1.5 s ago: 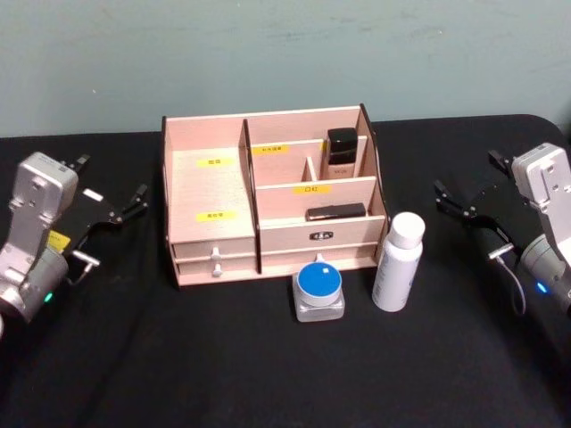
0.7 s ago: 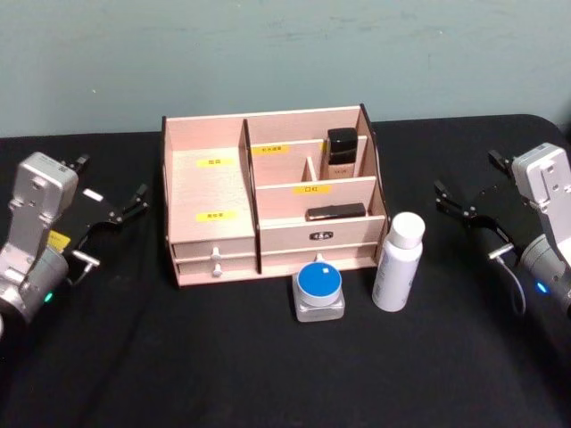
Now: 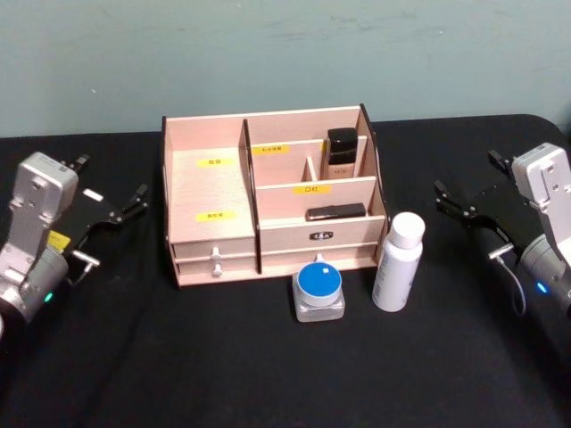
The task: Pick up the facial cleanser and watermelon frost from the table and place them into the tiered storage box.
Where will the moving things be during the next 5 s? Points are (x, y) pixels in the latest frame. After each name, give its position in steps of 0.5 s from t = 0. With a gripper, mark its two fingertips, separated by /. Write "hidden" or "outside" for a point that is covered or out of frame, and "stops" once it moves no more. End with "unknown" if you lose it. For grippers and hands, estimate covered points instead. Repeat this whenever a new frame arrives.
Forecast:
robot's right gripper: (441, 186)/(492, 157) (445, 180)/(497, 151) (459, 164)/(517, 128) (454, 201)/(512, 157) (441, 268)/(495, 226) (424, 290)/(471, 254) (412, 280)/(457, 249) (396, 271)/(438, 239) (386, 265)/(428, 233) (375, 261)/(415, 230) (371, 261)/(411, 229)

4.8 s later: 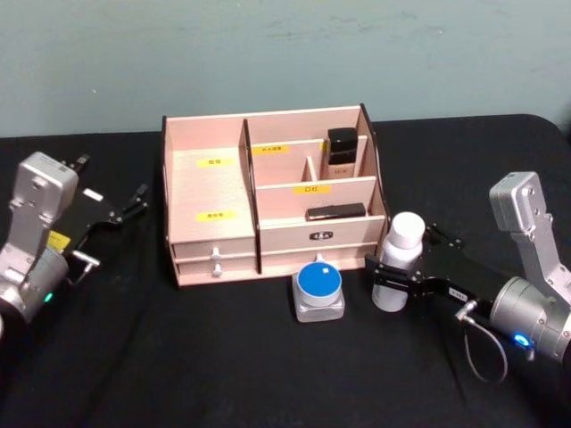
white bottle: (398, 262) (398, 262) (399, 262) (396, 255) (381, 225) (366, 195) (342, 163) (312, 139) (299, 130) (294, 127) (293, 130)
robot's right gripper: (370, 260)/(410, 228) (372, 259)/(410, 229) (378, 253)/(402, 234) (378, 253)/(402, 234) (377, 245)/(401, 225) (363, 210)/(388, 186) (318, 154)/(343, 131) (290, 131)/(314, 109) (275, 123)/(300, 102) stops

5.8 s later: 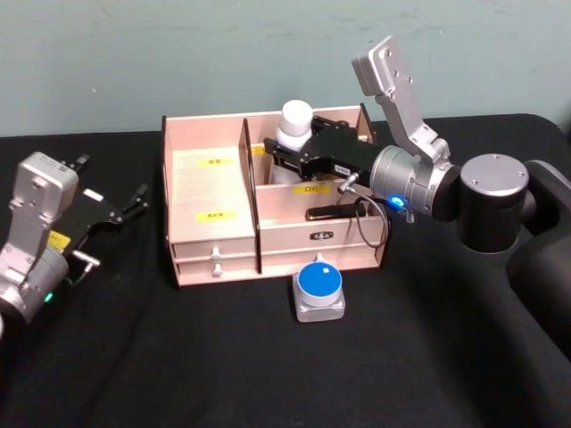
robot's right gripper: (271, 145)/(293, 126) (271, 154)/(293, 135) (271, 156)/(293, 137) (265, 161)/(301, 131) (278, 180)/(315, 140) (311, 258)/(348, 217) (313, 306)/(349, 265) (314, 310)/(349, 268) (308, 307)/(342, 265) stops

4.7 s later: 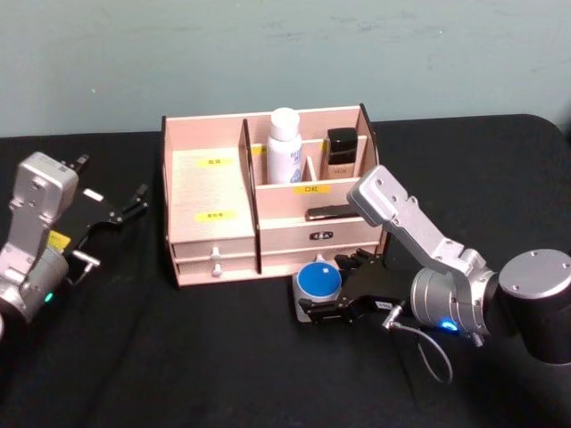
clear jar with blue lid: (319, 292) (319, 292) (318, 293) (316, 294) (309, 286) (287, 266) (245, 242) (225, 213) (220, 199) (217, 196) (214, 194)
robot's right gripper: (307, 305)/(341, 263) (306, 305)/(339, 263) (308, 302)/(337, 266) (310, 299)/(334, 269) (307, 297)/(330, 266) (283, 273)/(306, 238) (238, 252)/(261, 216) (217, 218)/(240, 184) (214, 193)/(238, 161) (207, 195)/(230, 164) (207, 198)/(231, 165)

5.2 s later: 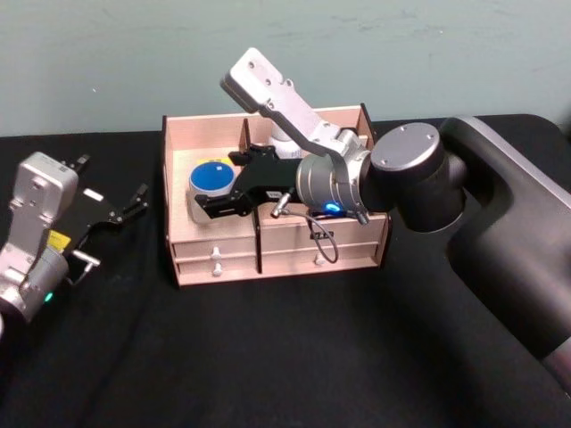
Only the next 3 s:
robot's right gripper: (204, 200)/(234, 160) (206, 181)/(241, 134) (266, 117)/(316, 70) (383, 93)/(443, 61) (412, 126)/(467, 101) stops

